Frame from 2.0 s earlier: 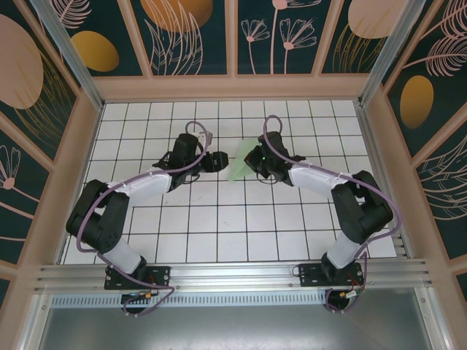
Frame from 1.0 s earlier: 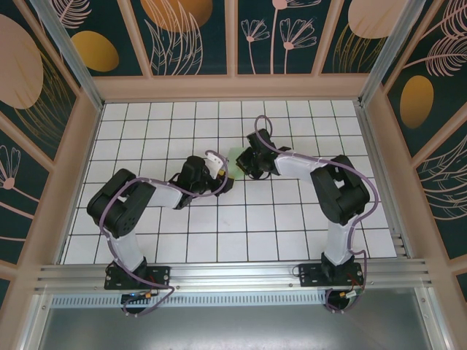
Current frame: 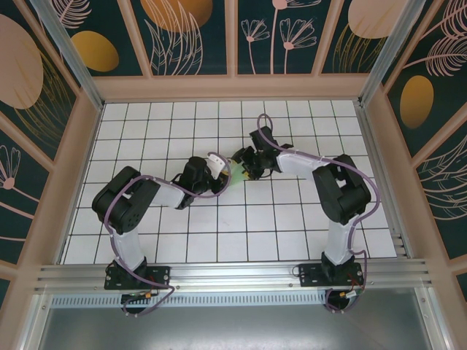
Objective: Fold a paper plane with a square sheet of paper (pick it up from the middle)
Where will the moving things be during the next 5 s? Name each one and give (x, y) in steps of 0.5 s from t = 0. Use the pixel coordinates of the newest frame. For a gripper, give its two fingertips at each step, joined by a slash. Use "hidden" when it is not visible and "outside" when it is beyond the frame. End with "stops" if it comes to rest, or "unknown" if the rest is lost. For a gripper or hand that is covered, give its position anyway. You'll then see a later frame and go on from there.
robot's left gripper: (229, 175)/(231, 176) (231, 179)/(232, 180) (233, 183)/(235, 183) (234, 183)/(236, 183) (229, 180)/(235, 181) (225, 174)/(229, 173) (232, 176)/(234, 175) (233, 181)/(234, 180) stops
robot's right gripper: (235, 162)/(243, 172) (246, 160)/(256, 169) (241, 168)/(249, 174) (241, 174)/(248, 180) (238, 172)/(247, 178) (238, 173)/(248, 178) (240, 174)/(249, 179) stops

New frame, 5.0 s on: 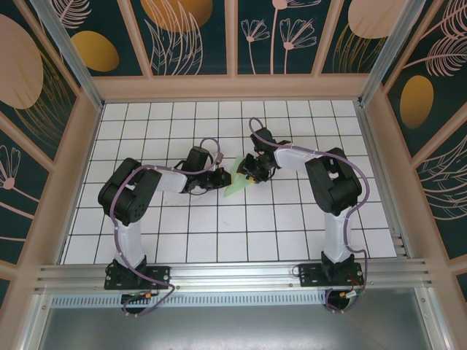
robot's right gripper: (241, 176)/(249, 180) (237, 172)/(249, 179) (236, 172)/(249, 180) (239, 174)/(249, 181) (241, 175)/(249, 181) (240, 175)/(249, 181) (240, 176)/(249, 181) (241, 176)/(249, 181) (239, 173)/(248, 178) (244, 161)/(246, 162) (238, 173)/(239, 173)

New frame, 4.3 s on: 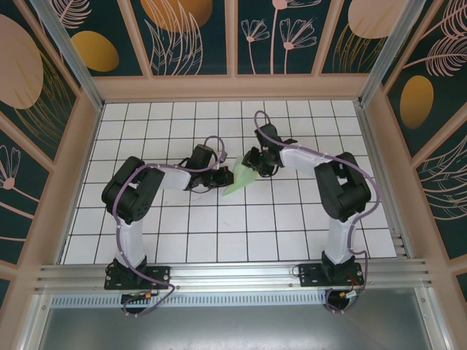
robot's left gripper: (233, 180)/(234, 180) (233, 181)/(233, 180) (233, 180)/(233, 180) (233, 180)/(233, 180) (232, 181)/(233, 180) (232, 181)/(233, 180) (232, 181)/(233, 180) (232, 180)/(233, 180) (231, 176)/(233, 175) (237, 171)/(238, 171) (237, 180)/(238, 180)
robot's right gripper: (246, 165)/(254, 169) (240, 168)/(241, 168) (238, 174)/(238, 174) (241, 171)/(241, 171) (237, 174)/(237, 174) (249, 158)/(249, 159) (245, 157)/(245, 157) (239, 169)/(239, 170) stops

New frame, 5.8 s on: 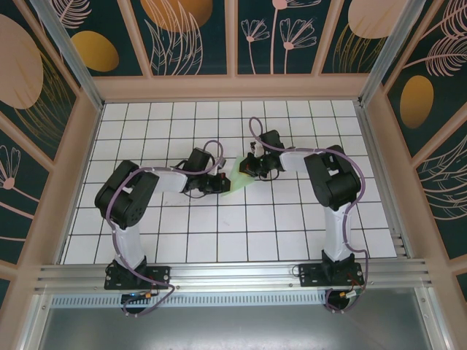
robot's left gripper: (230, 189)/(231, 189) (228, 191)/(228, 191) (224, 195)/(225, 195) (224, 184)/(224, 184) (230, 187)/(231, 187) (229, 189)/(229, 189) (229, 189)/(229, 189) (228, 190)/(229, 190) (228, 190)/(229, 190) (227, 191)/(228, 191) (223, 172)/(230, 171)
robot's right gripper: (240, 172)/(240, 172) (240, 172)/(240, 172) (240, 172)/(240, 172) (240, 172)/(240, 172) (240, 172)/(240, 172) (237, 172)/(237, 172) (231, 182)/(231, 182) (237, 177)/(237, 177) (248, 162)/(248, 162) (258, 150)/(261, 151) (247, 159)/(257, 165)

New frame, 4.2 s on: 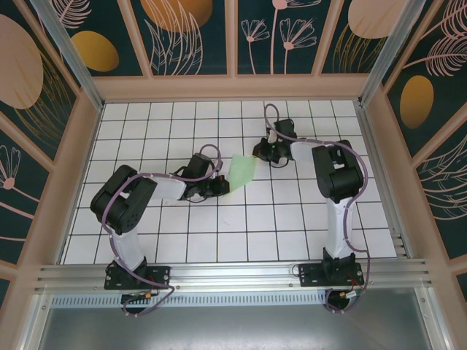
robot's left gripper: (228, 190)/(229, 190) (225, 186)/(230, 185) (229, 172)/(232, 171) (230, 173)/(230, 173) (228, 173)/(228, 173) (227, 173)/(228, 173) (227, 173)/(229, 172) (226, 174)/(227, 173) (225, 174)/(226, 174) (224, 174)/(225, 174) (215, 167)/(219, 165)
robot's right gripper: (254, 154)/(254, 154) (254, 150)/(261, 154) (243, 161)/(251, 168) (243, 165)/(248, 170) (241, 166)/(246, 170) (241, 167)/(245, 172) (239, 167)/(244, 172) (240, 167)/(244, 172) (240, 165)/(245, 170) (237, 166)/(241, 169) (233, 168)/(233, 168)

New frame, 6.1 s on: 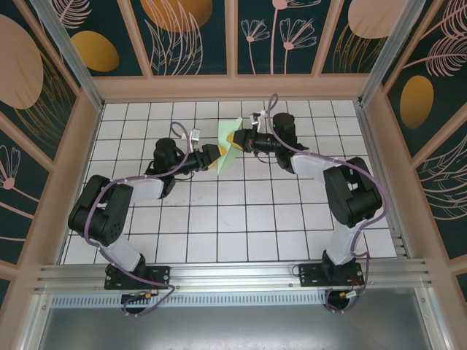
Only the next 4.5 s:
light green folded paper: (228, 142) hidden hidden hidden (212, 160) (212, 160) (213, 163) (224, 168) (231, 171) (229, 173)
robot's left gripper: (221, 156)/(225, 151) (223, 153)/(224, 153) (204, 146)/(205, 146) (195, 158)/(198, 158) (201, 162)/(217, 161) (165, 161)/(187, 151) (160, 167)/(180, 155) (165, 166)/(184, 154) (171, 165)/(189, 154) (172, 165)/(190, 154)
robot's right gripper: (228, 138)/(228, 139) (230, 142)/(233, 146) (253, 134)/(268, 144) (265, 141)/(282, 151) (263, 148)/(278, 157) (209, 163)/(217, 166) (201, 170)/(209, 172) (224, 183)/(232, 181) (222, 172)/(231, 175) (218, 176)/(227, 178)

